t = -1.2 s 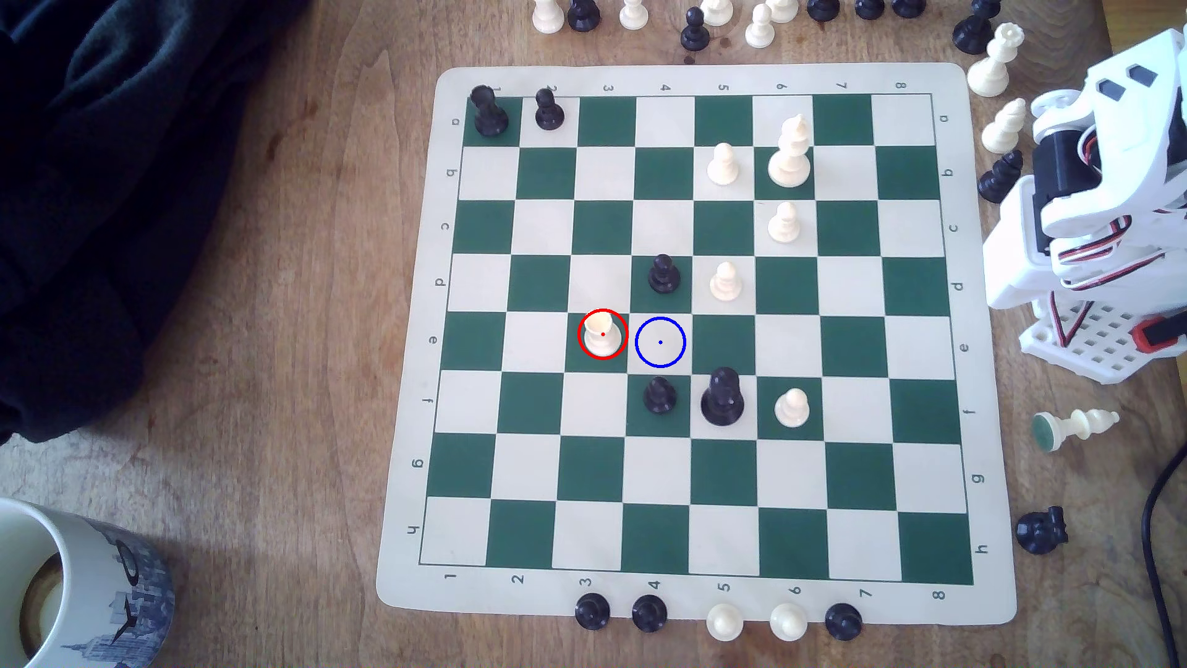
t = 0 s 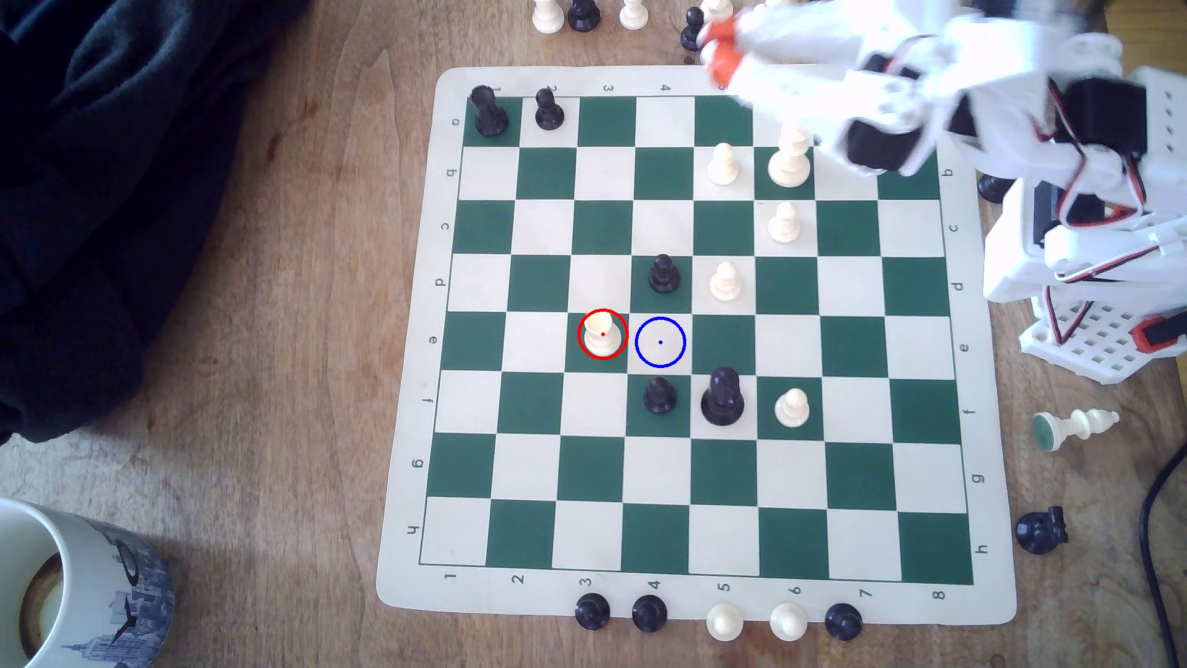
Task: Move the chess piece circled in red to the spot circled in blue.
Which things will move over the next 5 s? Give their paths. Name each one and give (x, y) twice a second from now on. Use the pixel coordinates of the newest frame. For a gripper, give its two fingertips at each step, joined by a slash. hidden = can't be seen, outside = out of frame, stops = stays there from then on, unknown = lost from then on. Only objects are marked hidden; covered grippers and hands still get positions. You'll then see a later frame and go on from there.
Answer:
gripper: (689, 82)/(689, 80) (655, 175)/(655, 153) (622, 261)/(622, 228) (590, 294)/(591, 261) (588, 313)/(589, 278) (597, 335)/(596, 301) (599, 339)/(599, 305) (593, 342)/(593, 312) (588, 342)/(588, 318) (589, 342)/(589, 326) (599, 323)/(599, 307)

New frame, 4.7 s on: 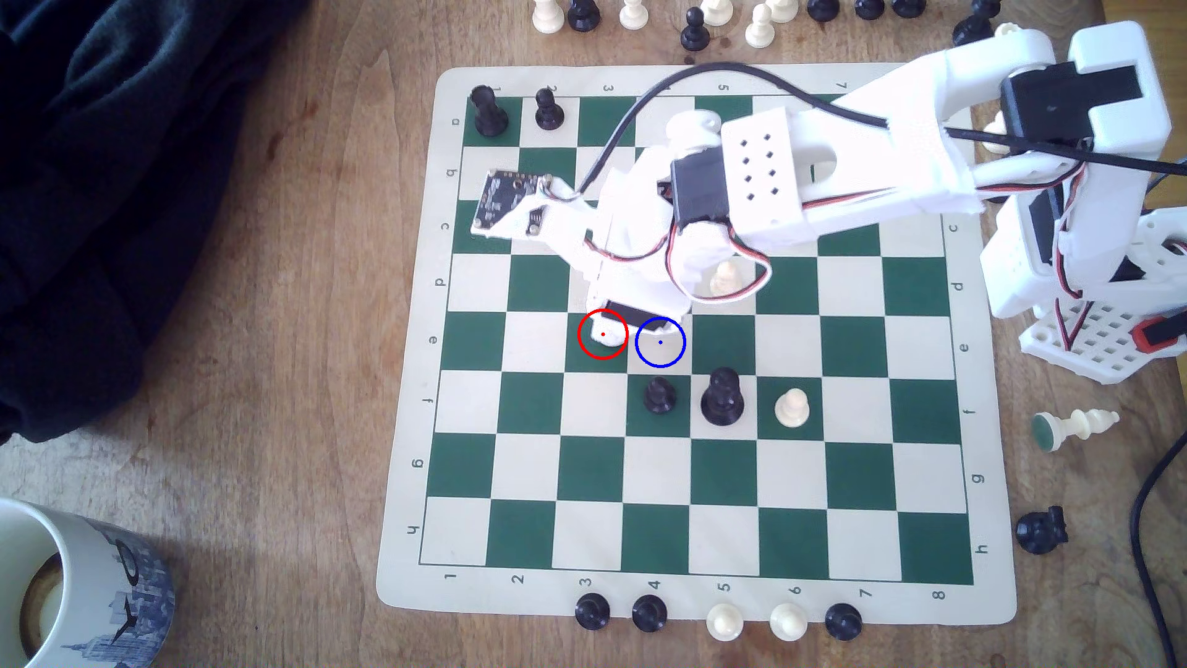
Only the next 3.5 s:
white chess piece: (606, 323) hidden (658, 336) stops
gripper: (598, 332)/(598, 317) (628, 327)/(628, 312) (645, 343)/(644, 328) (645, 346)/(645, 331) (645, 346)/(645, 331) (649, 348)/(648, 332) (649, 345)/(647, 315) (664, 327)/(662, 295)

